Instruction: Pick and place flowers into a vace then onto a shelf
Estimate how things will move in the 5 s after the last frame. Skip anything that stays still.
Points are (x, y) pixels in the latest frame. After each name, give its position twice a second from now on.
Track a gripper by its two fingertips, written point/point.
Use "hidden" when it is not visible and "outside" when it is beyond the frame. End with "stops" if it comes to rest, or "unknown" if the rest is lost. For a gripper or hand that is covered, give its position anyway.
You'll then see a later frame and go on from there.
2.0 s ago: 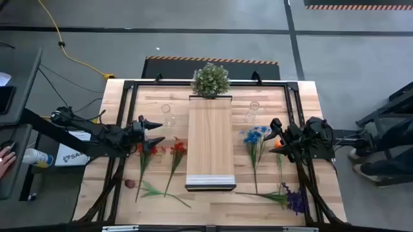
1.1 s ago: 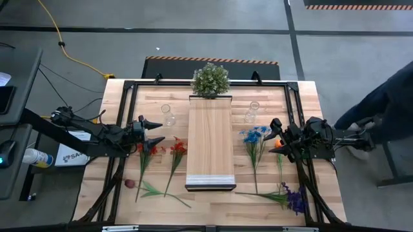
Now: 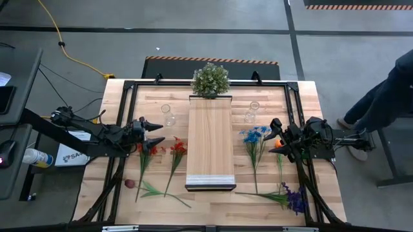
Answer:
robot's left gripper: (162, 127)/(164, 138) (164, 133)/(163, 135) (150, 119)/(142, 126) (141, 126)/(135, 130) (130, 148)/(137, 151) (127, 151)/(139, 158) (128, 161)/(141, 168) (129, 163)/(144, 167) (135, 174)/(150, 175) (138, 190)/(154, 188) (146, 198)/(161, 195)
robot's right gripper: (270, 151)/(264, 140) (271, 150)/(265, 140) (305, 121)/(297, 110) (322, 113)/(314, 102) (320, 103)/(316, 90) (314, 91)/(310, 77) (306, 89)/(303, 75) (306, 93)/(301, 79) stops

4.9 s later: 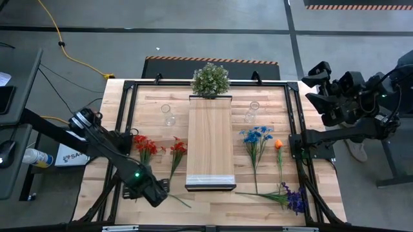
robot's left gripper: (142, 196)/(158, 193) (147, 196)/(163, 191) (156, 193)/(171, 187) (150, 194)/(164, 189) (141, 193)/(156, 187) (142, 196)/(156, 190) (142, 194)/(155, 189) (145, 192)/(155, 188) (148, 191)/(155, 188) (152, 189)/(154, 188) (151, 189)/(152, 188)
robot's right gripper: (305, 94)/(301, 79) (306, 95)/(302, 80) (307, 95)/(302, 80) (307, 95)/(302, 80) (307, 95)/(302, 80) (309, 94)/(305, 78) (312, 96)/(307, 80) stops

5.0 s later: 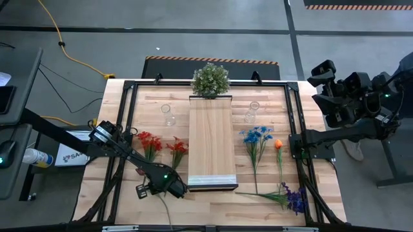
dark purple tulip: (155, 194) (155, 193) (154, 193) (154, 193) (158, 190) (161, 190) (166, 186) (171, 175) (173, 158) (172, 136) (172, 122)
robot's left gripper: (151, 189)/(152, 188) (150, 187)/(150, 187) (151, 187)/(151, 187) (150, 184)/(150, 184) (155, 181)/(155, 181) (157, 183)/(157, 183) (167, 178)/(168, 178) (169, 173)/(169, 173) (174, 157)/(175, 157) (174, 136)/(174, 136) (175, 118)/(175, 118)
robot's right gripper: (313, 95)/(307, 79) (312, 95)/(307, 79) (312, 95)/(307, 79) (312, 95)/(307, 79) (310, 96)/(306, 80) (309, 97)/(304, 81) (306, 95)/(302, 79) (304, 96)/(300, 81) stops

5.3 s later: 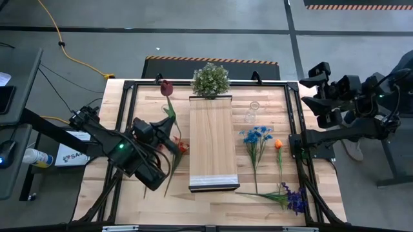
dark purple tulip: (172, 117) (170, 124) (163, 141) (163, 140) (166, 118) (164, 111) (165, 102) (166, 86) (165, 74) (165, 76) (159, 84)
robot's left gripper: (174, 116)/(174, 116) (171, 126)/(172, 126) (164, 147)/(164, 147) (166, 144)/(167, 145) (168, 122)/(168, 123) (167, 117)/(167, 118) (168, 108)/(168, 108) (168, 88)/(168, 88) (165, 74)/(166, 74) (167, 78)/(167, 78) (160, 86)/(160, 86)
robot's right gripper: (301, 97)/(298, 82) (289, 91)/(289, 76) (289, 91)/(289, 76) (289, 91)/(289, 76) (289, 91)/(289, 76) (289, 91)/(289, 76) (289, 91)/(289, 76) (290, 91)/(290, 75) (290, 90)/(291, 75) (290, 90)/(291, 75) (290, 87)/(292, 72)

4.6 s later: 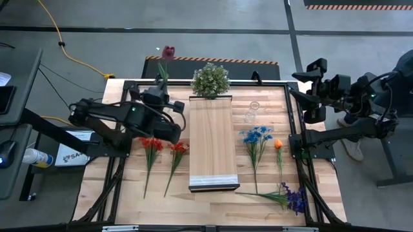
dark purple tulip: (165, 77) (157, 86) (151, 80) (148, 77) (152, 78) (156, 79) (159, 82) (160, 88) (160, 90) (161, 92) (161, 93)
robot's left gripper: (166, 81)/(167, 81) (158, 86)/(158, 86) (150, 80)/(150, 80) (150, 77)/(150, 77) (154, 78)/(154, 78) (157, 80)/(157, 80) (161, 83)/(161, 83) (162, 89)/(162, 89) (161, 91)/(161, 91) (161, 92)/(162, 92) (163, 95)/(164, 95)

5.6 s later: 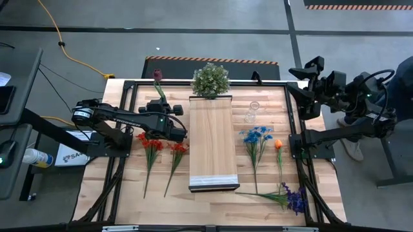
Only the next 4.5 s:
robot's left gripper: (163, 96)/(165, 96) (162, 96)/(165, 96) (162, 96)/(166, 95) (160, 96)/(168, 96) (159, 101)/(168, 104) (160, 114)/(168, 118) (166, 130)/(173, 136) (168, 132)/(174, 139) (169, 146)/(175, 151) (169, 158)/(174, 163)

